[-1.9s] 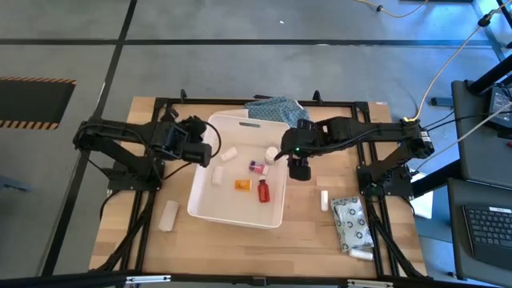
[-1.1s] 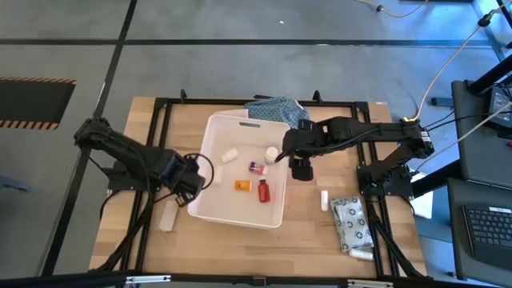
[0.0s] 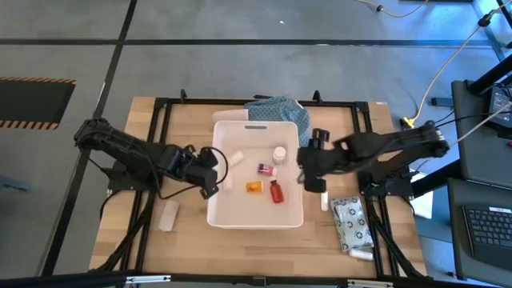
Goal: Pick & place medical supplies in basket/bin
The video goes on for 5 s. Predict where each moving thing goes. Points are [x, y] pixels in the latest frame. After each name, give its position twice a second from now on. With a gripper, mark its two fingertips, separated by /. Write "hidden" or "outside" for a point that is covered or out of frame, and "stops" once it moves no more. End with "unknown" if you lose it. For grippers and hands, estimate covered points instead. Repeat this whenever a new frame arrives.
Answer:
white plastic bin: [256, 174] [262, 175] [269, 176] stops
beige bandage roll: [169, 216] [169, 216] [169, 216] [169, 216] [169, 216] [169, 216] [168, 217] [165, 210] hidden [210, 134] [224, 120]
red bottle with white cap: [276, 190] [282, 191] [288, 193] stops
orange pill bottle: [254, 186] [260, 188] [266, 189] stops
pink and purple bottle: [268, 170] [274, 170] [279, 171] stops
white round-lidded jar: [279, 155] [285, 156] [291, 157] stops
white pill bottle: [236, 158] [243, 158] [250, 158] stops
white pill bottle: [227, 182] [235, 182] [243, 182] stops
robot's left gripper: [211, 172]/[211, 172] [226, 155]/[226, 155] [203, 165]/[204, 166] [177, 193]/[184, 198] [166, 202]/[176, 205] [164, 209]/[173, 212] [165, 212]/[173, 215] [168, 202]/[169, 202] [195, 183]/[195, 184] [205, 140]/[205, 141] [222, 120]/[223, 121]
robot's right gripper: [300, 168]/[302, 153] [317, 179]/[319, 164] [321, 177]/[323, 163] [318, 179]/[319, 165] stops

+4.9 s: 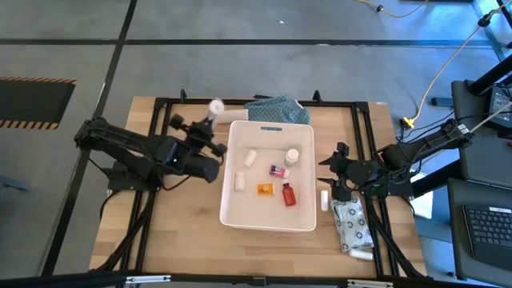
beige bandage roll: [214, 110] [264, 157] [274, 195] hidden hidden [275, 220] stops
robot's left gripper: [211, 116]/[212, 117] [265, 157]/[265, 158] [269, 201]/[269, 202] [267, 200]/[267, 201] [266, 205]/[266, 206] [267, 203]/[265, 211] [251, 158]/[252, 168] [219, 105]/[226, 115] [193, 96]/[200, 103] [215, 109]/[217, 117] [219, 112]/[220, 120]

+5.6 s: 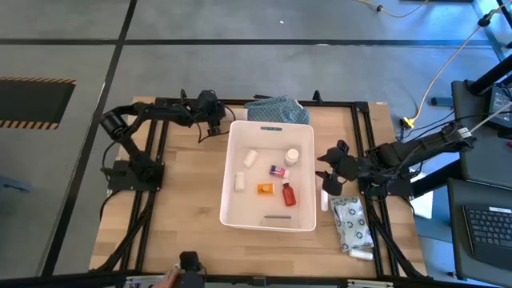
large beige bandage roll: [230, 115] [226, 109] [222, 96] [237, 116] [262, 165] [277, 193] [274, 200] [266, 205] stops
white pill bottle: [250, 158] [250, 158] [250, 158] [247, 158] [242, 158] [239, 157] [238, 157] [238, 157] hidden hidden hidden
robot's left gripper: [219, 111]/[221, 118] [213, 106]/[213, 106] [209, 95]/[209, 95] [220, 124]/[220, 124] [252, 160]/[252, 160] [264, 191]/[264, 191] [261, 202]/[261, 202] [257, 203]/[258, 207] [267, 181]/[268, 187] [269, 158]/[269, 164] [266, 159]/[266, 165]
robot's right gripper: [313, 173]/[317, 160] [313, 168]/[317, 156] [313, 165]/[317, 153] [309, 161]/[314, 148] [310, 159]/[316, 147] [312, 160]/[318, 148] [312, 161]/[318, 149] [315, 171]/[319, 159] [326, 176]/[335, 170] [325, 185]/[336, 181] [318, 198]/[330, 194]

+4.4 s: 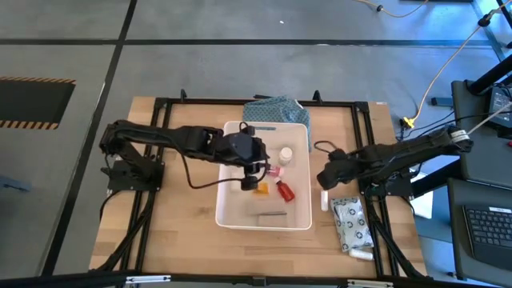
small white gauze roll: [324, 201] [324, 201] [326, 202] hidden hidden hidden [280, 148] [254, 150] [252, 158] stops
patterned plastic packet: [351, 224] [351, 224] [351, 224] [347, 220] [342, 216] stops
robot's left gripper: [269, 159]/[270, 165] [266, 159]/[266, 165] [266, 159]/[266, 165] [266, 155]/[266, 160] [246, 140]/[247, 144] [208, 123]/[210, 126] [199, 136]/[201, 138] [192, 143]/[194, 144] stops
robot's right gripper: [326, 182]/[337, 178] [320, 196]/[332, 192] [322, 200]/[330, 197] [332, 197]/[334, 195] [334, 173]/[337, 172] [311, 150]/[313, 147] [276, 150]/[278, 145] [252, 154]/[252, 150] [248, 160]/[249, 157] [249, 163]/[250, 157] [256, 162]/[257, 152]

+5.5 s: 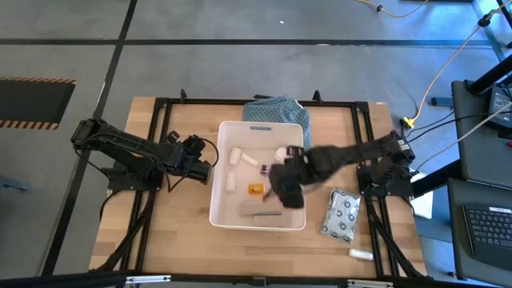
small white gauze roll: [361, 254] hidden hidden hidden hidden hidden hidden hidden [312, 247] [280, 208] [255, 173]
robot's right gripper: [284, 184]/[284, 172] [306, 203]/[308, 191] [339, 235]/[343, 223] [351, 243]/[357, 233] [360, 258]/[366, 248] [359, 254]/[364, 245] [359, 252]/[360, 247] [354, 260]/[355, 257] [322, 254]/[321, 251] [275, 205]/[274, 202] [254, 168]/[254, 165]

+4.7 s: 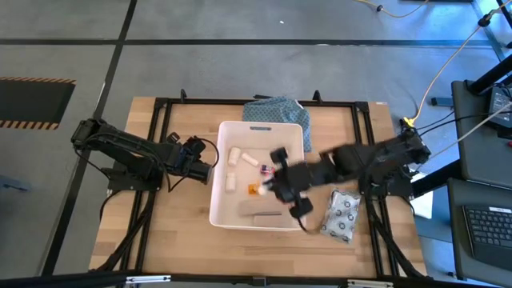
small white gauze roll: [264, 189] [250, 170] [238, 163] stops
robot's right gripper: [267, 191]/[265, 188] [247, 171]/[246, 168] [246, 164]/[245, 161] [248, 161]/[247, 158] [248, 160]/[248, 150] [259, 163]/[260, 151] [283, 185]/[283, 171] [307, 232]/[307, 216] [329, 228]/[338, 220] [343, 214]/[355, 209] [357, 217]/[369, 214]

